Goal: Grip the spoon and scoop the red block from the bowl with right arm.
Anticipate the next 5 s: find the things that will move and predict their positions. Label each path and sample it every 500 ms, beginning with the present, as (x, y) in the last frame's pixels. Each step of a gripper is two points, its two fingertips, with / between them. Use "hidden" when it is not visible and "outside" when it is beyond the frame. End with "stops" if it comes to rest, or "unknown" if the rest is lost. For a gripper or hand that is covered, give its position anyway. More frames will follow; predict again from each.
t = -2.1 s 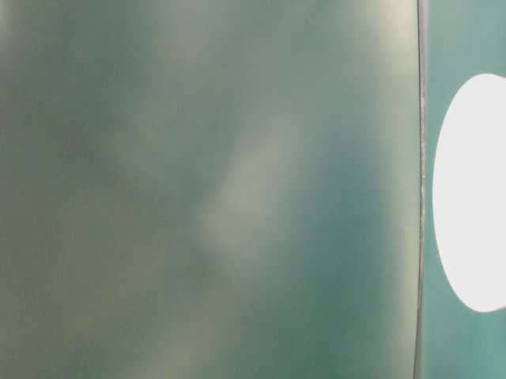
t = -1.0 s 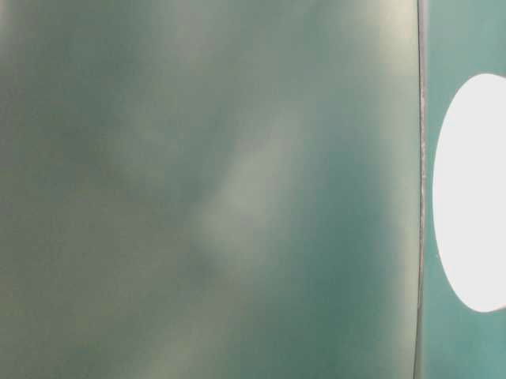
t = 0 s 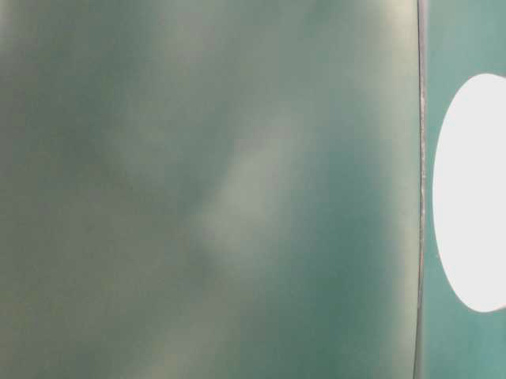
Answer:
red plastic spoon: hidden (455, 34) (391, 67) (373, 95) (394, 126) (414, 110) (433, 105) (443, 99) (415, 72) (387, 44) (368, 27)
black robot gripper: outside outside outside (340, 58)/(344, 56) (365, 104)/(369, 102) (387, 93)/(386, 95) (414, 93)/(411, 97) (437, 98)/(434, 101) outside outside outside

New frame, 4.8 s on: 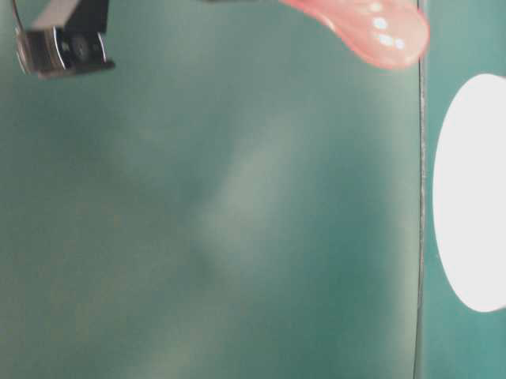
red plastic spoon: (368, 27) hidden (497, 2) hidden hidden hidden hidden hidden hidden hidden hidden

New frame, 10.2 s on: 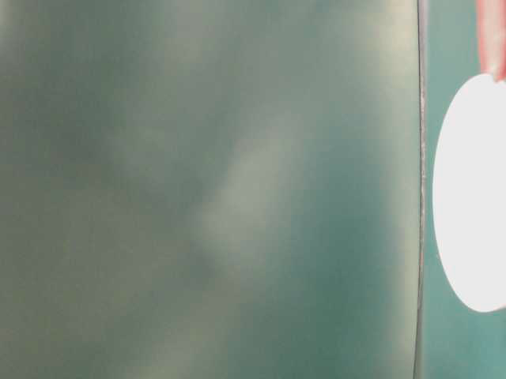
red plastic spoon: (493, 38) (377, 67) (283, 91) (332, 96) (401, 108) (435, 114) (445, 109) (448, 111) (450, 140) (449, 170) (445, 186)
red-orange block: hidden hidden hidden hidden hidden hidden hidden hidden (504, 247) (502, 256) (500, 265)
black robot gripper: outside outside (265, 45)/(261, 50) (315, 64)/(310, 71) (384, 86)/(379, 96) (425, 99)/(419, 110) (449, 104)/(443, 113) (466, 115)/(461, 122) (461, 142)/(457, 147) (447, 167)/(444, 171) (438, 181)/(435, 185)

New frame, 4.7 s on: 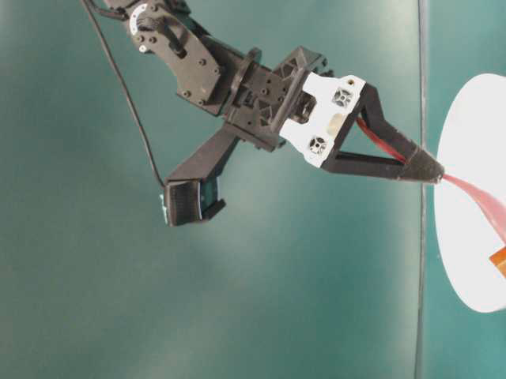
red plastic spoon: (448, 178) (443, 192) (434, 200) (424, 212) (415, 212) (401, 205) (361, 192) (331, 149) (302, 121) (277, 123) (262, 123)
red-orange block: (501, 261) (500, 267) (487, 277) (470, 282) (458, 282) (437, 280) (382, 270) (343, 226) (309, 196) (283, 199) (270, 200)
black robot gripper: (443, 174)/(440, 178) (435, 186)/(432, 189) (420, 190)/(417, 193) (410, 202)/(406, 205) (401, 201)/(398, 205) (387, 194)/(384, 198) (350, 177)/(345, 181) (319, 130)/(315, 134) (291, 97)/(286, 102) (267, 99)/(262, 103) (254, 100)/(249, 105)

